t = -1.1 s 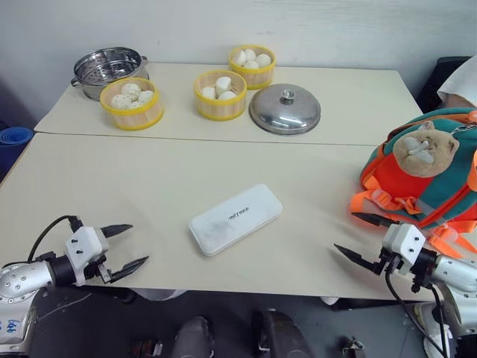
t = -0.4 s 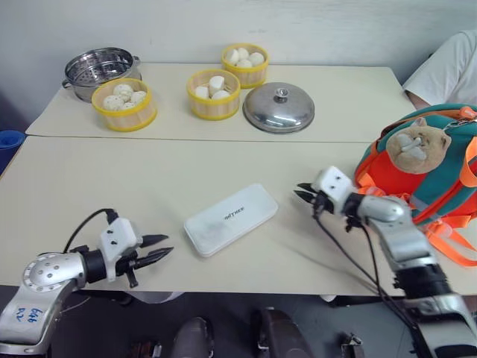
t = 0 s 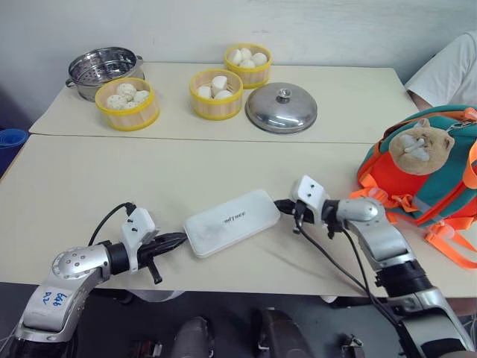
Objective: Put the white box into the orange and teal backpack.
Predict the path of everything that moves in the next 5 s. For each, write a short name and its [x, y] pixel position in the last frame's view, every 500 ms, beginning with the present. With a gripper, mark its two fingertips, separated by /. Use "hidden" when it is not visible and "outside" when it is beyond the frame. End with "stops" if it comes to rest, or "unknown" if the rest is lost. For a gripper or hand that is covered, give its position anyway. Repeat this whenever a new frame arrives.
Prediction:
white box: [232, 223] [249, 232] [254, 234] [253, 233] [250, 227] [254, 223] [254, 226] [230, 198] [187, 190] [194, 179] [236, 166]
orange and teal backpack: [429, 170] [429, 170] [429, 170] [429, 170] [429, 170] [429, 170] [429, 169] [417, 167] [357, 186] [333, 199] [335, 199]
plush hamster keychain: [424, 151] [424, 151] [424, 151] [424, 151] [424, 151] [424, 151] [419, 144] [381, 123] [306, 171] [297, 209] [314, 221]
left gripper: [187, 235]/[187, 238] [189, 230]/[192, 235] [192, 231]/[200, 231] [209, 229]/[218, 219] [238, 227]/[243, 220] [233, 227]/[238, 225] [228, 229]/[232, 232] [209, 207]/[212, 209] [171, 198]/[174, 200] [172, 189]/[176, 190] [212, 175]/[215, 179]
right gripper: [274, 201]/[275, 205] [304, 233]/[304, 236] [311, 236]/[311, 238] [302, 231]/[302, 233] [304, 229]/[302, 235] [353, 245]/[346, 260] [426, 236]/[428, 253] [366, 162]/[355, 173] [316, 212]/[308, 223] [320, 241]/[314, 253] [327, 235]/[323, 246]

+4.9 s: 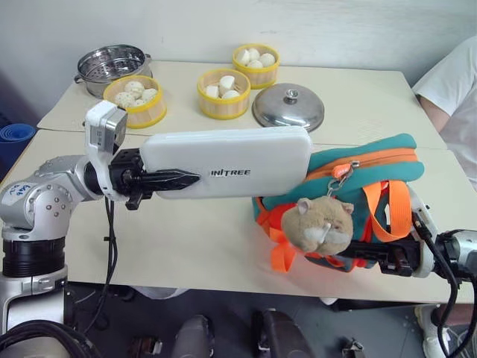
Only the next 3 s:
white box: [225, 163] [282, 179] hidden hidden hidden hidden hidden
orange and teal backpack: [335, 201] [333, 191] [331, 193] [332, 180] [329, 171] [326, 163] [327, 171]
plush hamster keychain: [317, 225] [300, 204] [297, 219] [295, 193] [282, 173] [262, 147] [233, 179]
left gripper: [197, 176]/[201, 177] [271, 172]/[269, 183] [304, 175]/[301, 186] [253, 175]/[245, 208] [251, 162]/[250, 193] [244, 139]/[248, 154] [223, 172]/[224, 182]
right gripper: [330, 238]/[326, 249] [317, 225]/[312, 236] [309, 222]/[306, 233] [312, 203]/[307, 212] [313, 189]/[308, 198] [315, 175]/[309, 183] [314, 187]/[308, 195]

